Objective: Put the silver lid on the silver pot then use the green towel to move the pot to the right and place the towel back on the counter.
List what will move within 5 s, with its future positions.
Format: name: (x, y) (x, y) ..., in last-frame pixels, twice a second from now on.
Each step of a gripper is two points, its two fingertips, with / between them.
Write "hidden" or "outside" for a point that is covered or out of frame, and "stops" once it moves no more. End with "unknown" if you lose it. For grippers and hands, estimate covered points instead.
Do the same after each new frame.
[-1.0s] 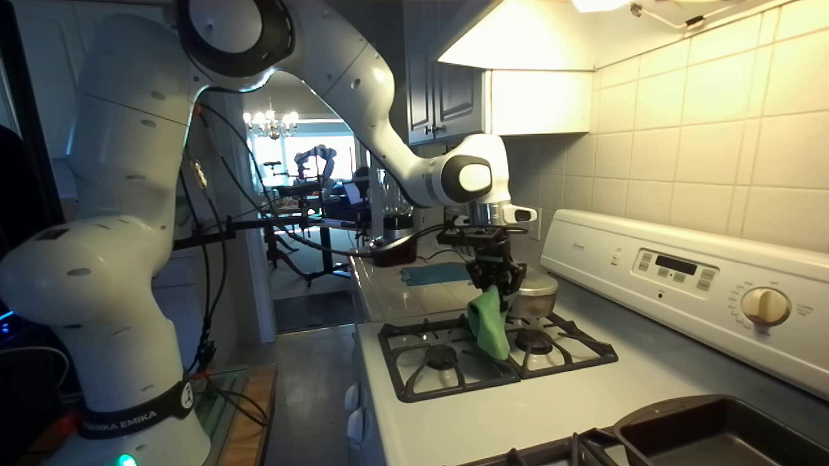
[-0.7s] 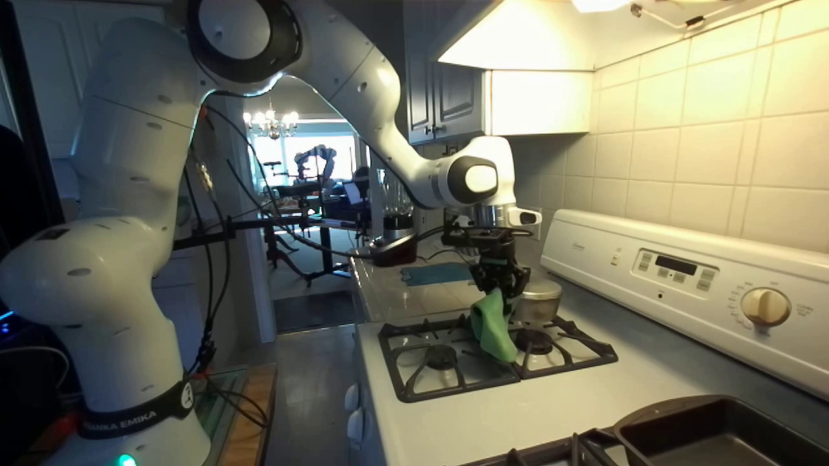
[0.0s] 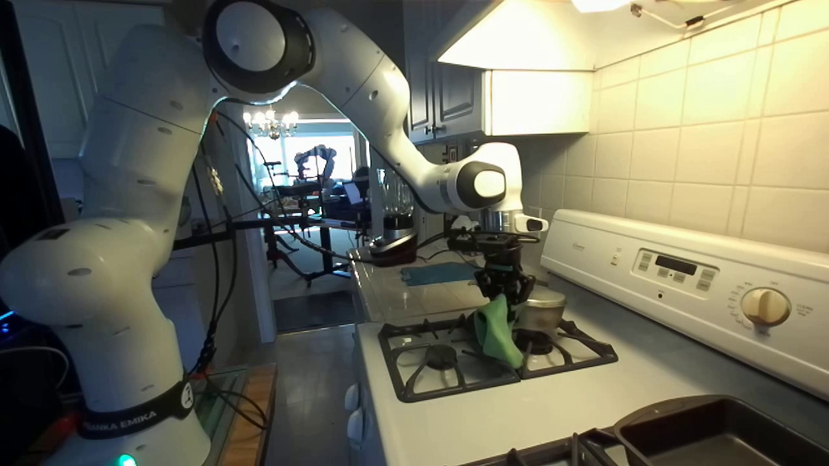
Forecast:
green towel: (497, 330) (500, 333) (500, 335) (499, 338) (499, 338) (499, 336) (499, 331) (500, 325) (480, 296) (451, 282) (425, 281)
gripper: (512, 321)/(501, 318) (514, 323)/(504, 320) (515, 325)/(504, 322) (516, 328)/(501, 324) (524, 323)/(499, 317) (523, 312)/(499, 308) (515, 306)/(510, 306) (509, 291)/(508, 291) (488, 260)/(487, 260) (452, 243)/(450, 243) (424, 242)/(423, 242)

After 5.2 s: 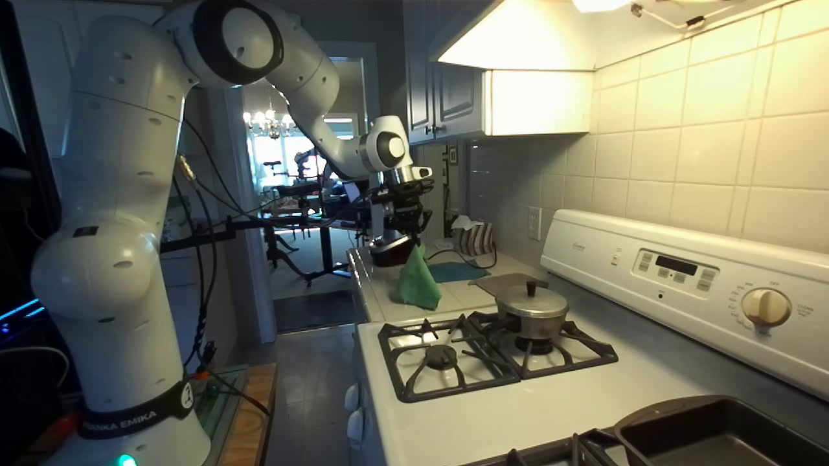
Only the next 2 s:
green towel: (417, 281) (416, 293) (416, 300) stops
gripper: (419, 245)/(418, 245) (427, 246)/(411, 249) (432, 240)/(405, 240) (429, 245)/(405, 241) (416, 252)/(396, 247)

